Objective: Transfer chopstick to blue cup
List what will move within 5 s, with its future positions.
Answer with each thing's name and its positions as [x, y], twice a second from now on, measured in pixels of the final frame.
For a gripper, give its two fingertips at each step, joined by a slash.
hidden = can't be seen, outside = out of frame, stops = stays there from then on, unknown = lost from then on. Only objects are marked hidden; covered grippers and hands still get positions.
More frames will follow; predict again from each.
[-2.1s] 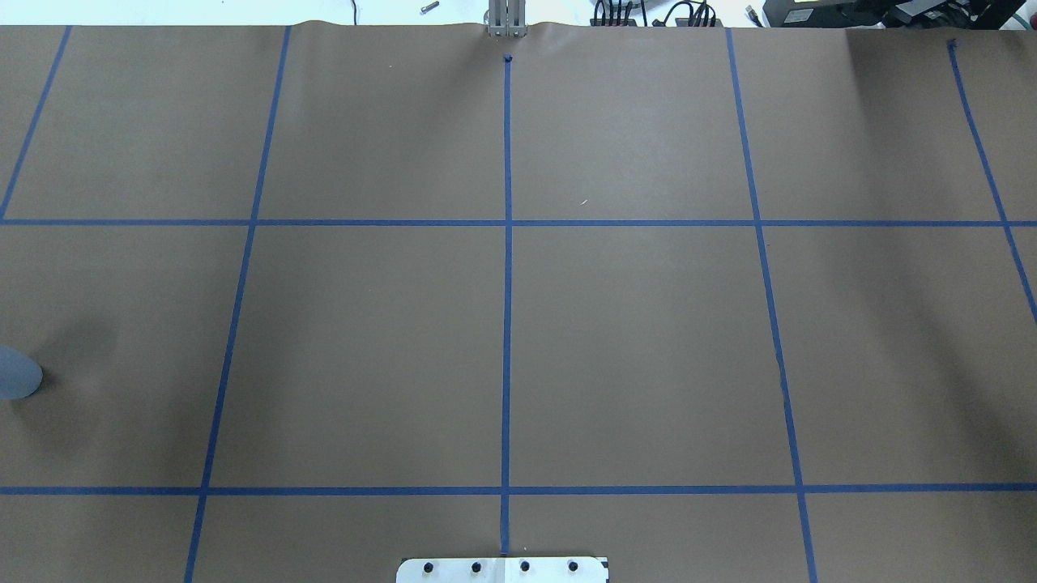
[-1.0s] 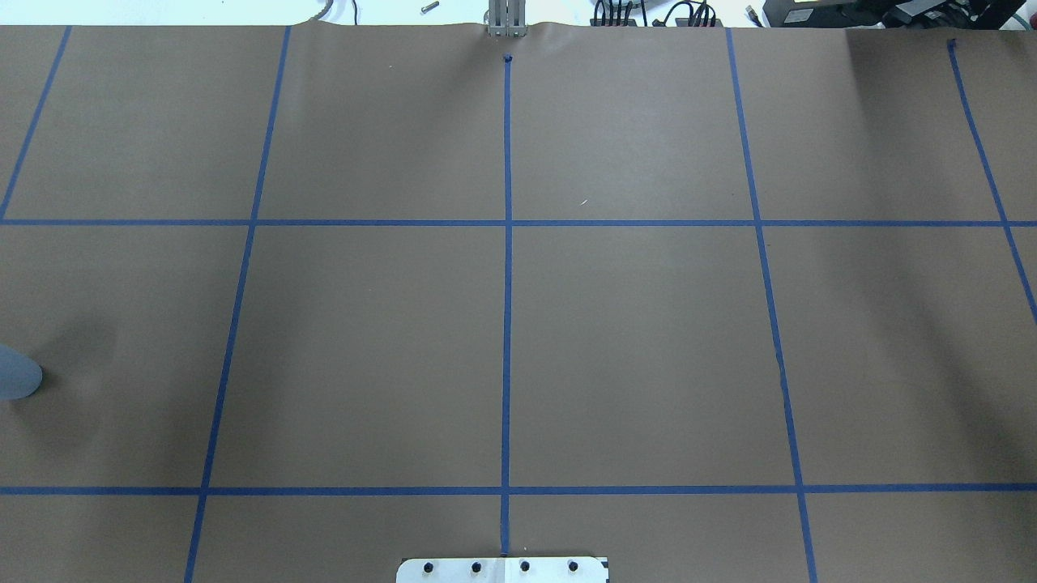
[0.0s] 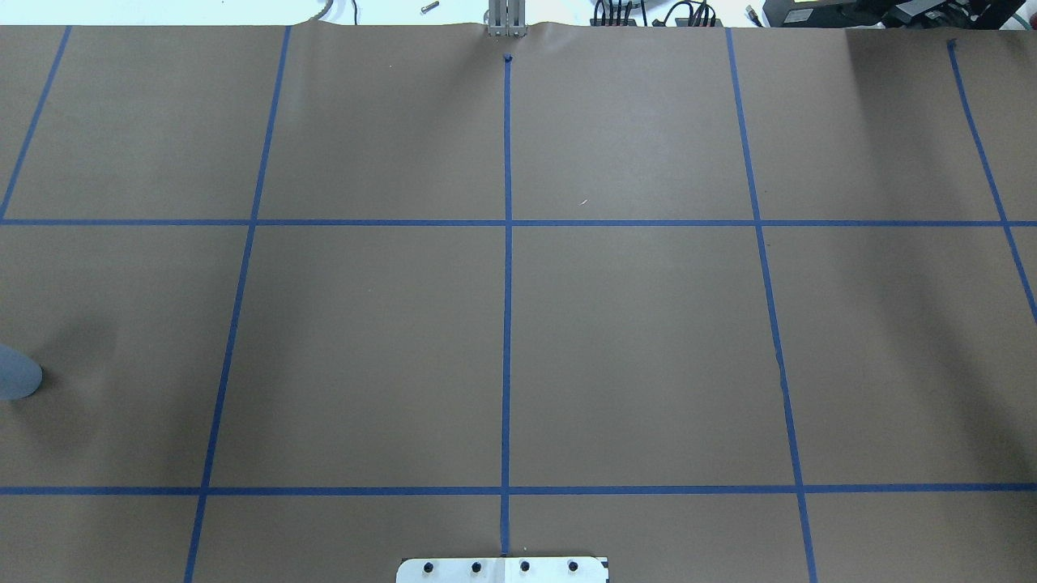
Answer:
blue cup: [7, 371] [7, 371] [7, 371] [7, 371] [7, 371] [7, 371] [10, 364] [68, 309] [211, 236] [395, 200] [507, 202]
robot's left gripper: outside outside outside outside outside outside outside [8, 330]/[11, 330] [174, 218]/[177, 217] [378, 201]/[381, 200] [476, 205]/[480, 204]

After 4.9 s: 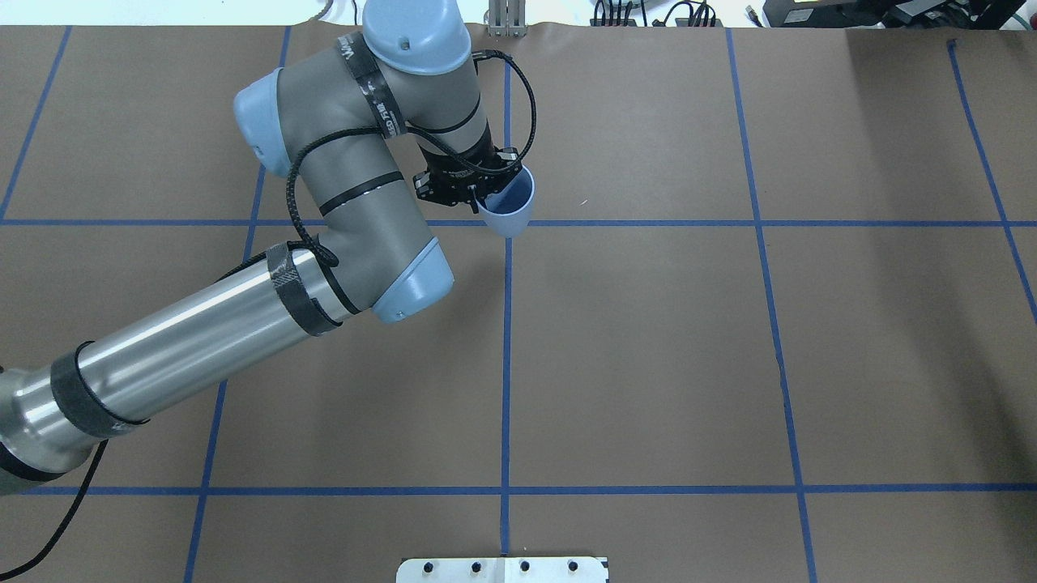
robot's left gripper: [473, 204]/[476, 203] [474, 210]/[477, 210] [479, 215]/[482, 214] [473, 218]/[494, 213] [462, 203]/[520, 188] [430, 204]/[491, 187] [420, 208]/[481, 192] [414, 213]/[474, 196] [412, 216]/[472, 200] stops

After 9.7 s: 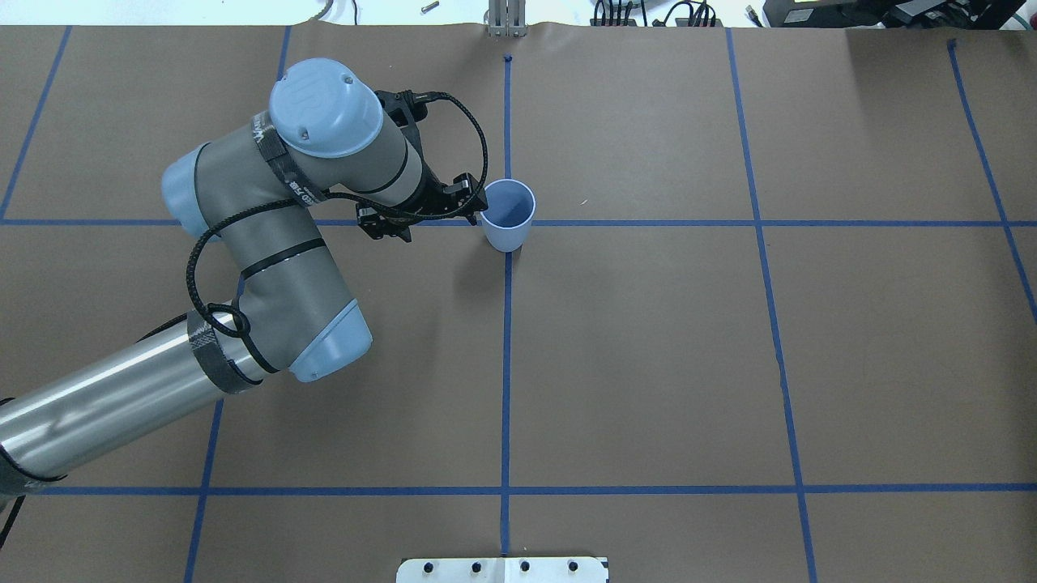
pink chopstick: hidden hidden [969, 141] [768, 142] [639, 158] [560, 168] [553, 174] [544, 183] [538, 187] stops
robot's left gripper: [410, 232]/[470, 217] [412, 232]/[472, 217] [375, 204]/[436, 188] [229, 197]/[292, 191] [136, 207]/[199, 208] [131, 208]/[195, 210] [131, 208]/[195, 210] [131, 208]/[195, 209] [132, 208]/[196, 209] [99, 208]/[164, 210] [22, 198]/[87, 208]
robot's right gripper: outside outside outside [823, 73]/[829, 78] [619, 120]/[625, 125] [582, 133]/[588, 138] [580, 137]/[586, 141] [569, 153]/[576, 158] [550, 133]/[589, 160] [690, 110]/[749, 152] [895, 188]/[960, 201]

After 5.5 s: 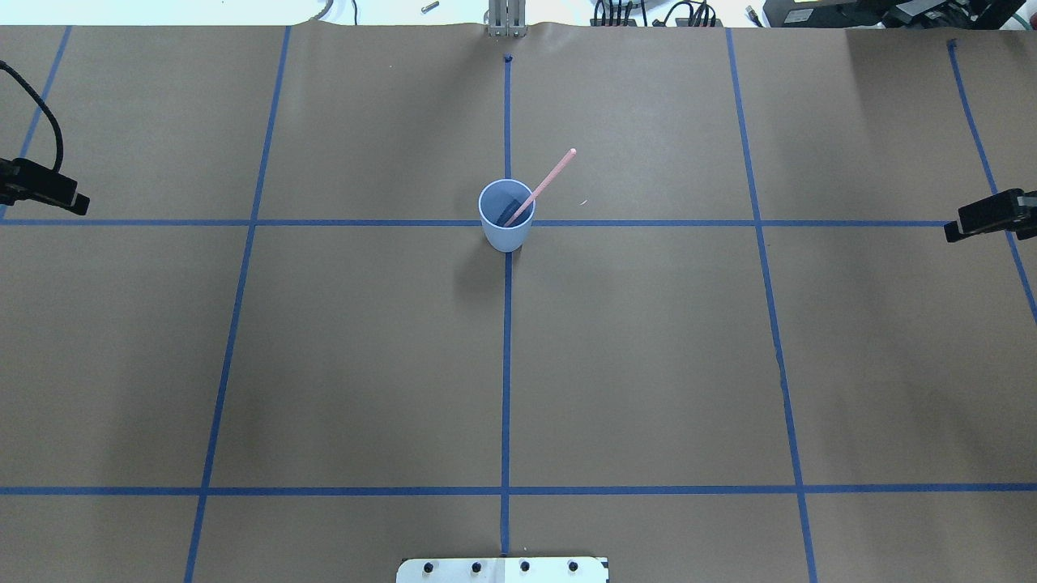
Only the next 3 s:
robot's left gripper: [14, 197]/[81, 207] outside/[41, 220] outside outside outside outside outside
robot's right gripper: [952, 233]/[1018, 231] [964, 244]/[1030, 240] [977, 244]/outside [996, 247]/outside stops

